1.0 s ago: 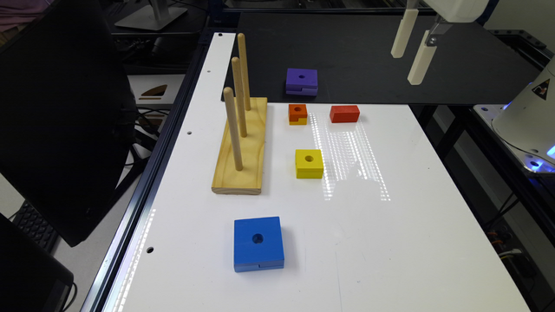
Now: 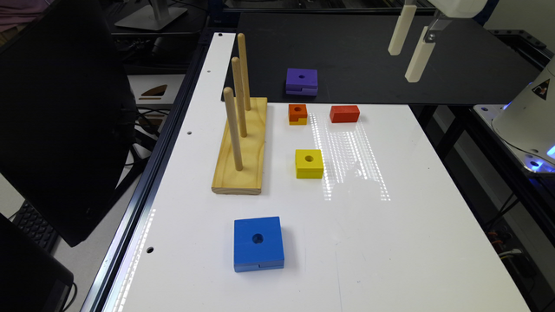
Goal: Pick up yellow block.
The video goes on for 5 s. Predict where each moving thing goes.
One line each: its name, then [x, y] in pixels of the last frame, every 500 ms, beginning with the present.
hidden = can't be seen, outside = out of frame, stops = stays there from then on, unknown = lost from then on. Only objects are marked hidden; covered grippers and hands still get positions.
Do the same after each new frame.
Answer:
gripper: [400, 58] [394, 61] [372, 68] [357, 78] [351, 81] [333, 93] [333, 102] [326, 118] [320, 114] [316, 127] [314, 138]

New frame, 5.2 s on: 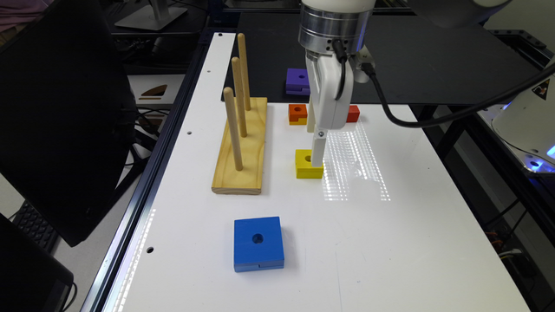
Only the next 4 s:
yellow block: [309, 164] [309, 164] [309, 164] [309, 163] [309, 160] [309, 156] [310, 152] [311, 143] [313, 132]
gripper: [314, 140] [311, 149] [311, 157] [308, 160] [308, 160] [308, 160] [308, 152] [309, 142] [312, 129]

